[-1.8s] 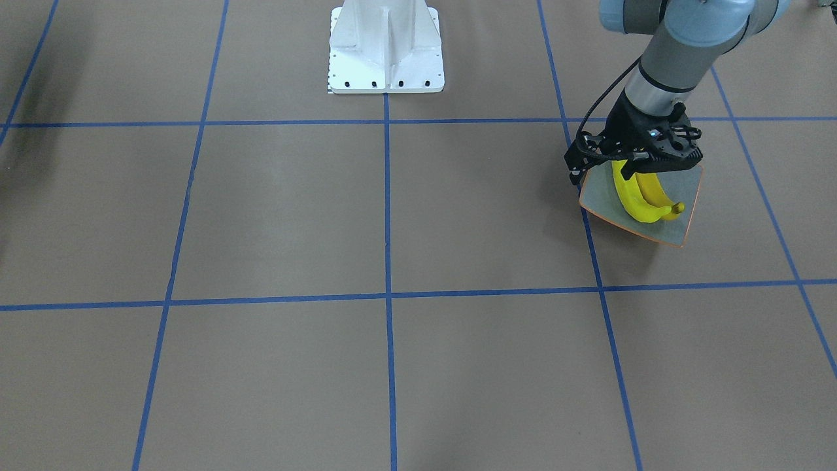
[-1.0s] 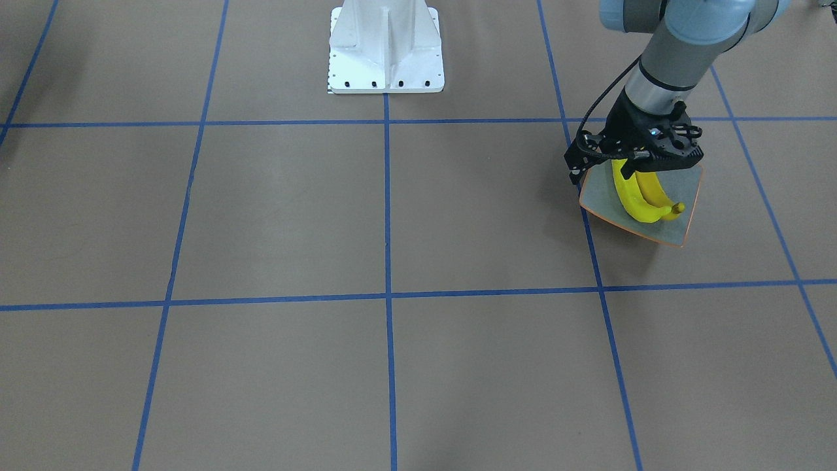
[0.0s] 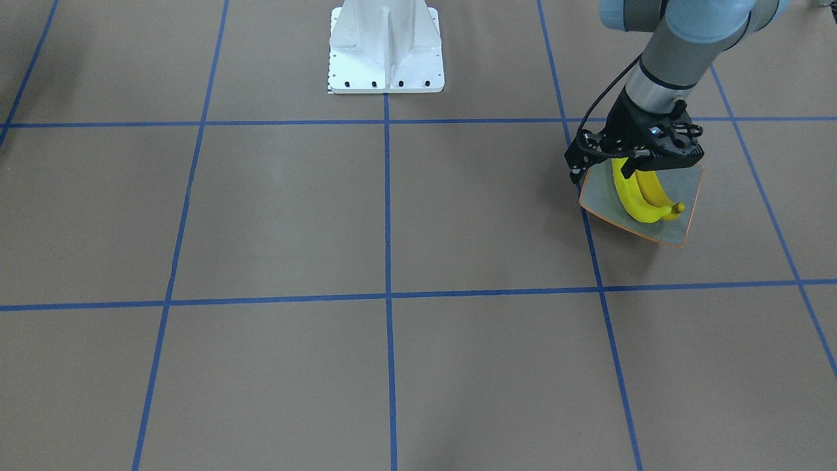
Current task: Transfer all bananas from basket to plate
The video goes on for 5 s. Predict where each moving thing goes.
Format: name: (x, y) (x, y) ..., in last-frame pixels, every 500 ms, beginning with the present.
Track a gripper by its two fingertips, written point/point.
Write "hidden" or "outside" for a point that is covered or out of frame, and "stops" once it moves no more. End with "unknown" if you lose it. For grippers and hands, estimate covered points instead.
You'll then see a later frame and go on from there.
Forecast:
yellow banana: hidden hidden hidden hidden (20, 249) (120, 233) (278, 208) (346, 188) (378, 169) (410, 151) (419, 146)
robot's left gripper: (621, 176)/(574, 179) (621, 176)/(574, 180) (620, 177)/(572, 181) (613, 178)/(565, 181) (586, 190)/(540, 192) (562, 198)/(517, 198) (524, 192)/(480, 189) (481, 172)/(441, 159) (456, 156)/(417, 138) (440, 143)/(401, 127) (431, 138)/(392, 122)
robot's right gripper: outside outside outside outside outside (161, 206)/(144, 209) (308, 174)/(292, 179) (384, 133)/(368, 141) (409, 107)/(393, 117) (416, 104)/(401, 114) (424, 99)/(408, 110)

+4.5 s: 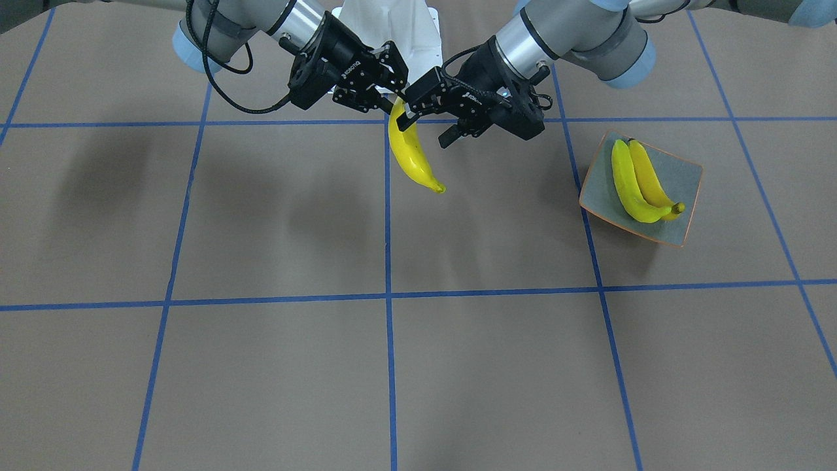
yellow banana: (411, 150) (419, 146) (419, 145) (417, 145) (464, 157) (512, 168) (564, 170) (593, 167) (613, 163) (627, 163) (624, 176)
robot's left gripper: (440, 143)/(401, 127) (431, 138)/(392, 122) (423, 139)/(391, 127) (411, 139)/(394, 132) (429, 154)/(412, 150) (497, 160)/(477, 160) (561, 153)/(540, 157) (599, 166)/(578, 171) (623, 180)/(603, 185) (631, 183)/(611, 188) (642, 180)/(601, 190)
robot's right gripper: (416, 104)/(401, 114) (424, 99)/(408, 110) (426, 96)/(410, 108) (426, 90)/(403, 108) (369, 82)/(336, 108) (329, 112)/(295, 133) (322, 126)/(288, 145) (313, 135)/(279, 152) stops

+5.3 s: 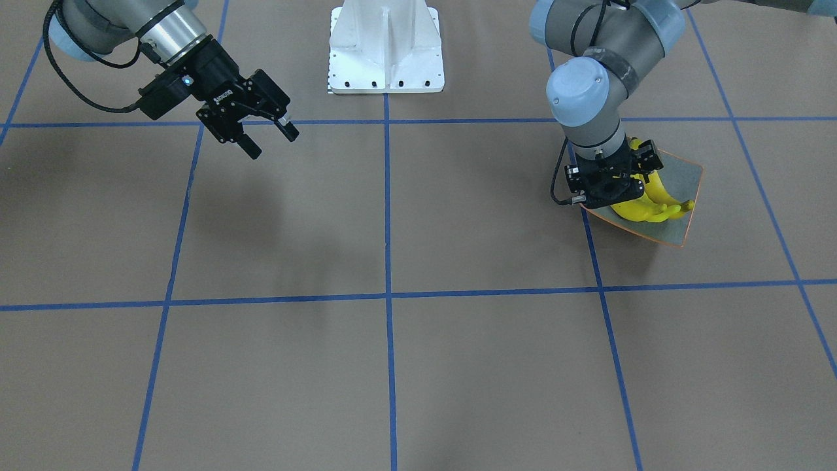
robot's left gripper: (645, 180)/(596, 192) (604, 183)/(553, 189) (583, 183)/(532, 185) (584, 183)/(533, 187) (584, 185)/(533, 190) (584, 186)/(534, 190) (584, 185)/(534, 190) (584, 185)/(534, 189) (583, 185)/(533, 189) (580, 185)/(529, 189) (566, 188)/(515, 191)
robot's right gripper: (297, 140)/(263, 156) (194, 160)/(157, 168) (31, 188)/outside outside outside outside outside outside outside outside outside

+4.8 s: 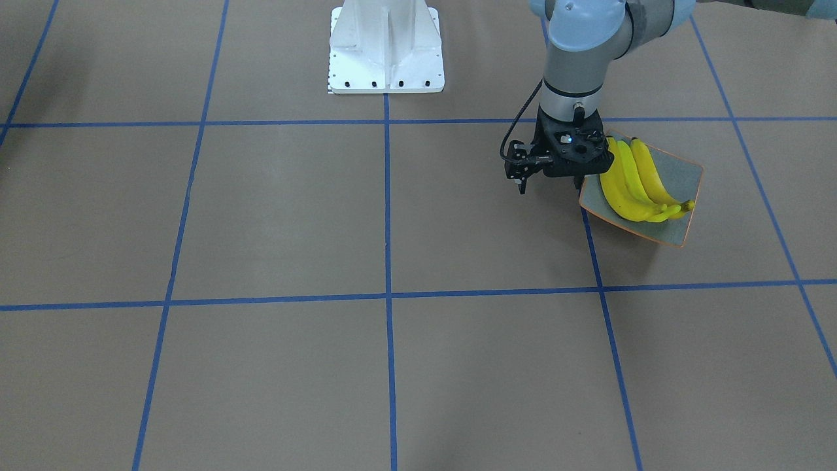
large yellow banana: hidden (3, 173) (66, 175) (167, 180) (268, 184) (314, 177) (328, 163) (336, 156) (342, 150) (348, 144) (350, 143)
robot's left gripper: (575, 185)/(525, 189) (548, 195)/(498, 195) (510, 209)/(463, 202) (483, 206)/(436, 194) (423, 170)/(380, 145) (395, 144)/(356, 111) (379, 128)/(342, 93) (370, 124)/(333, 88) (367, 124)/(331, 89) (357, 122)/(331, 97) (351, 118)/(335, 103)
robot's right gripper: outside outside (71, 202)/(54, 209) (240, 194)/(222, 203) (299, 167)/(282, 177) (321, 152)/(305, 163) (330, 141)/(314, 152) (343, 128)/(327, 139) (348, 121)/(333, 132) (352, 117)/(336, 128) (352, 114)/(333, 129)

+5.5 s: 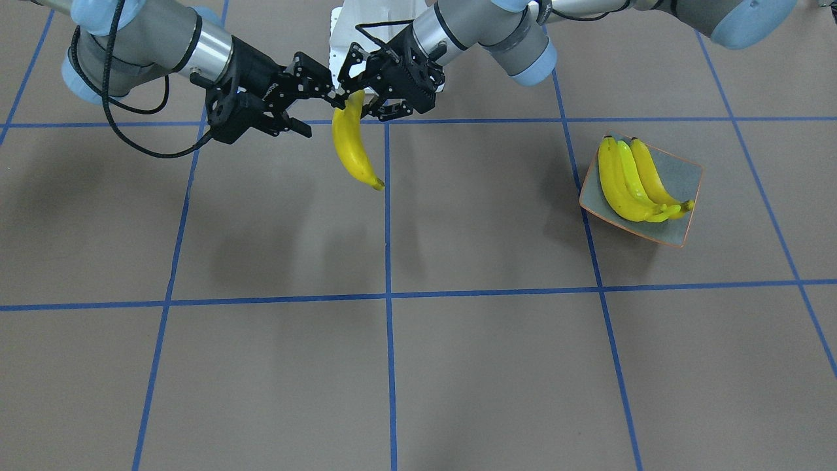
large yellow banana: (351, 143) (474, 173) (589, 201) (626, 193) (663, 184) (687, 179) (688, 177) (687, 176) (682, 175) (677, 174) (676, 173)
robot's left gripper: (363, 127)/(347, 113) (463, 167)/(445, 159) (587, 176)/(565, 172) (676, 162)/(652, 162) (693, 151)/(670, 154) (686, 147)/(665, 149) (696, 142)/(675, 145) (685, 143)/(665, 145) (691, 144)/(656, 145) (682, 145)/(632, 146) (655, 150)/(600, 149)
robot's right gripper: (316, 107)/(284, 136) (263, 135)/(232, 159) (247, 157)/(215, 176) (243, 170)/(210, 187) (242, 175)/(209, 191) (242, 175)/(210, 191) (243, 175)/(210, 191) (243, 175)/(210, 191) (243, 173)/(211, 190) (243, 173)/(210, 190) (211, 186)/(178, 199)

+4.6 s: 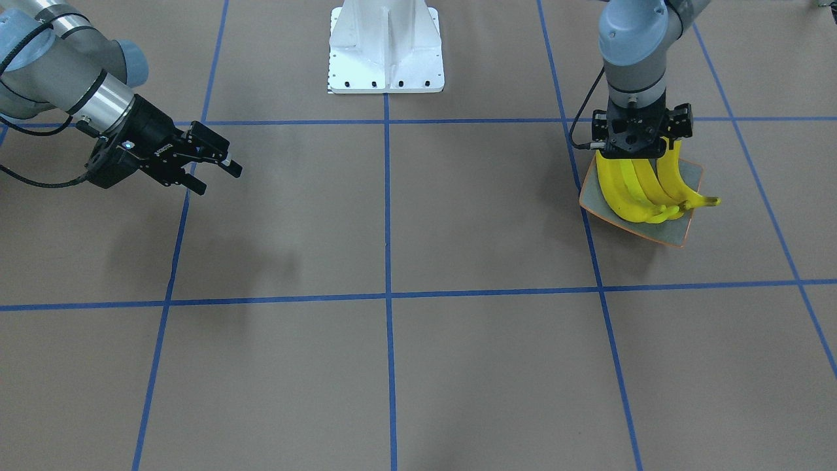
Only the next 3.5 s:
robot's left gripper: (672, 146)/(620, 146) (659, 154)/(602, 151) (721, 171)/(659, 163) (793, 197)/(730, 185) outside/(791, 191) outside/(806, 180) outside/(806, 173) outside/(805, 170)
robot's right gripper: (241, 174)/(208, 190) (190, 194)/(157, 205) (92, 216)/(47, 226) outside outside outside outside outside

